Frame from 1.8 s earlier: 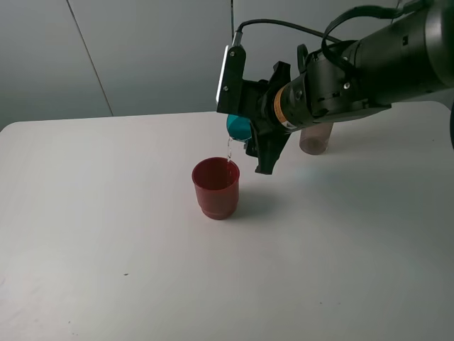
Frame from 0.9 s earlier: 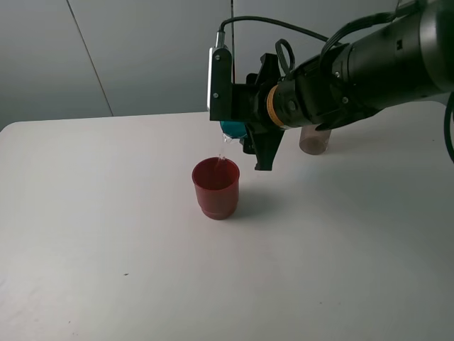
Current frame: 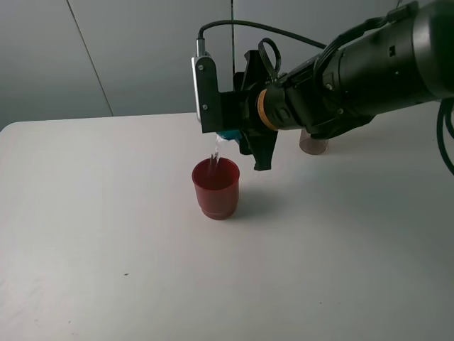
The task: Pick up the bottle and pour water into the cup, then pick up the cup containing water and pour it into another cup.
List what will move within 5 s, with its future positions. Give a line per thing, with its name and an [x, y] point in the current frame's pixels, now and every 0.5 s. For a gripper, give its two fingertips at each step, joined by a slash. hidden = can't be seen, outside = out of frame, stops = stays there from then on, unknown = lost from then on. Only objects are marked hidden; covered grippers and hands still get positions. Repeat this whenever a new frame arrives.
teal translucent cup: [245, 119] [245, 116] [245, 114] [243, 118] [240, 121] [236, 122] [232, 119] [229, 117] [229, 117] [224, 124] [243, 130]
black robot gripper: [240, 143]/[238, 92] [242, 140]/[236, 89] [243, 139]/[234, 87] [246, 143]/[228, 91] [250, 147]/[223, 95] [251, 148]/[217, 99] [250, 145]/[210, 102] [251, 140]/[204, 105] [251, 137]/[202, 108] [244, 148]/[198, 106] [247, 152]/[231, 110]

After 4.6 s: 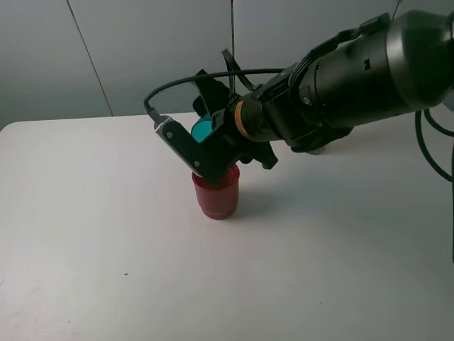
teal translucent cup: [222, 127] [251, 132] [279, 136] [287, 166] [290, 176] stops
black robot gripper: [241, 153]/[196, 104] [249, 151]/[244, 113] [257, 148]/[292, 121] [265, 174]/[299, 152] [262, 186]/[301, 161] [265, 142]/[311, 117] outside outside outside outside outside

